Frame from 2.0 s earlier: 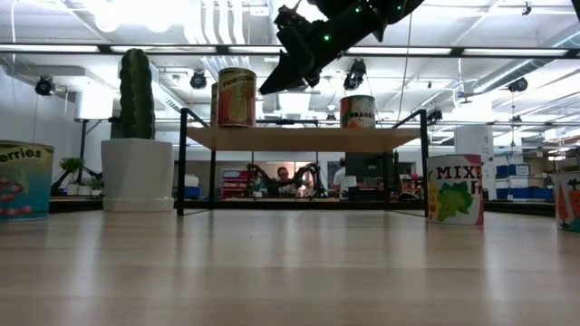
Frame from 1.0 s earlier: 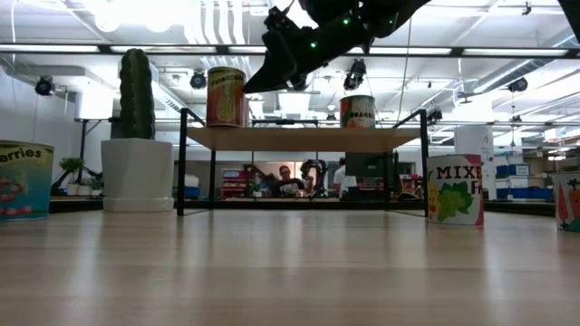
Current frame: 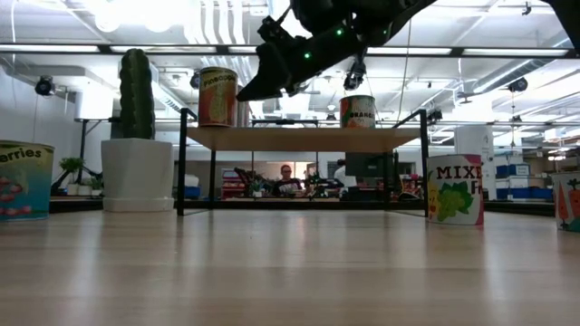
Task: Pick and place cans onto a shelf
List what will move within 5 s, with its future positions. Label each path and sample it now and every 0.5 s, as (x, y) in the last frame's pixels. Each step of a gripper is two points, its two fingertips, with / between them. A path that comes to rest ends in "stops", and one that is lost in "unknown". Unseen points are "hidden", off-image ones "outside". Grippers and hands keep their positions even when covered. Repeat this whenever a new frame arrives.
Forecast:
cherries can: (18, 180) (18, 180) (18, 180) (18, 180) (18, 180) (18, 180) (18, 180) (18, 180) (29, 180) (35, 180) (35, 180)
robot's left gripper: outside outside outside outside (112, 94)/(112, 94) (55, 121)/(55, 121) (42, 134)/(42, 134) (41, 146)/(41, 146) (54, 145)/(54, 145) (68, 119)/(68, 119) (43, 124)/(57, 127)
robot's right gripper: (239, 97)/(239, 97) (251, 74)/(251, 74) (334, 35)/(334, 35) outside outside outside outside stops

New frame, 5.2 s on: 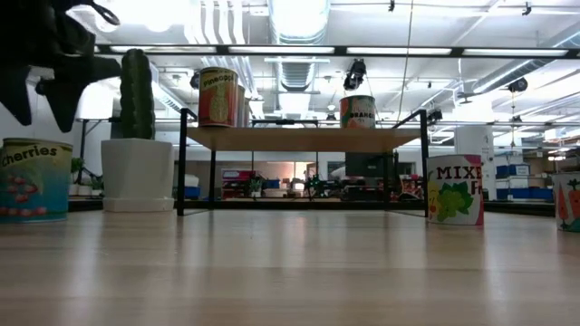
cherries can: (35, 180) (35, 180) (50, 173) (112, 131) (199, 75) (231, 63) (241, 57) (275, 24) (289, 13) (291, 48) (293, 83)
robot's left gripper: (30, 126)/(64, 132) (15, 144)/(76, 153) (23, 157)/(72, 163) (96, 111)/(134, 105) (188, 59)/(215, 51) (215, 36)/(246, 31) (220, 35)/(253, 27) outside outside (270, 52)/(296, 44) (279, 76)/(307, 72)
robot's right gripper: outside outside outside outside outside outside outside outside outside (397, 3)/(397, 3) (397, 4)/(397, 4)

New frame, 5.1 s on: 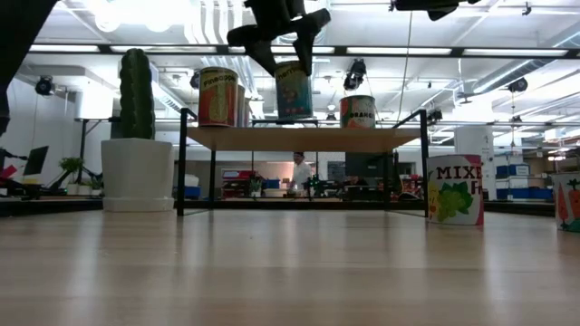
cherries can: (294, 91) (291, 99) (293, 102) stops
robot's left gripper: (279, 77)/(307, 73) (279, 86)/(307, 84) (281, 90)/(310, 88) (280, 95)/(311, 94) (279, 69)/(309, 67) outside outside outside outside outside outside
robot's right gripper: (398, 5)/(398, 5) (402, 7)/(402, 7) (403, 8)/(403, 8) (403, 8)/(403, 8) (403, 8)/(403, 8) (400, 5)/(400, 5) (382, 25)/(382, 25) (361, 37)/(361, 37) (357, 40)/(357, 40) (355, 41)/(355, 42) (343, 30)/(343, 30)

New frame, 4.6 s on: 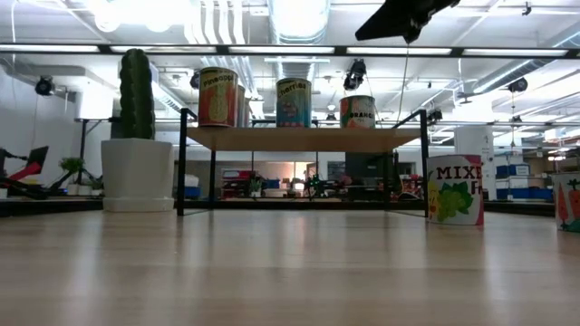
robot's right gripper: (355, 38)/(355, 38) (336, 26)/(336, 26) outside (339, 1)/(339, 1) (316, 40)/(316, 40) (314, 74)/(314, 74) (294, 61)/(294, 61) (290, 90)/(290, 90) (282, 85)/(282, 85) (280, 77)/(280, 77) (290, 44)/(290, 44)

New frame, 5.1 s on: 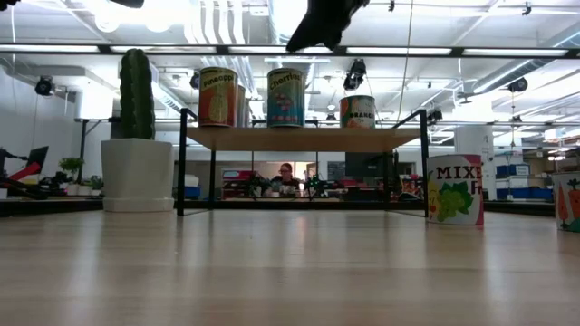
mixed fruit can: (455, 189) (455, 189) (455, 189) (455, 189) (455, 189) (455, 189) (455, 190) (454, 190) (442, 166) (411, 106) (350, 38)
robot's right gripper: (288, 54)/(288, 54) (286, 92)/(286, 92) (285, 93)/(285, 93) (323, 31)/(323, 31) (425, 73)/(425, 73) (461, 111)/(460, 111) (457, 130)/(453, 131) (467, 160)/(458, 155) (457, 174)/(454, 171) (429, 109)/(425, 117) (350, 12)/(355, 22)

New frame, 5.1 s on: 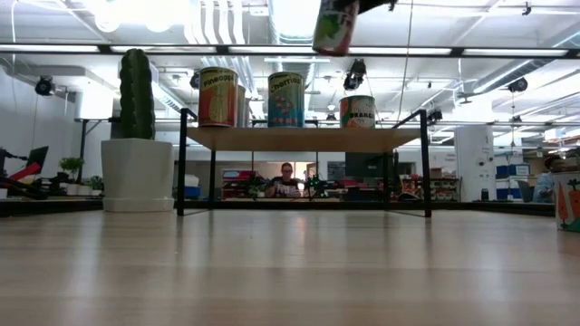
mixed fruit can: (336, 24) (327, 54) (324, 70) (328, 87) (333, 99) (333, 104) stops
oranges can: (358, 114) (358, 114) (358, 114) (362, 114) (369, 115) stops
robot's right gripper: (338, 10)/(344, 18) (329, 41)/(335, 48) (326, 54)/(331, 60) (329, 74)/(334, 78) (334, 89)/(339, 92) (330, 90)/(337, 93) (329, 57)/(335, 63) (362, 12)/(361, 21) (516, 58)/(513, 68) outside outside

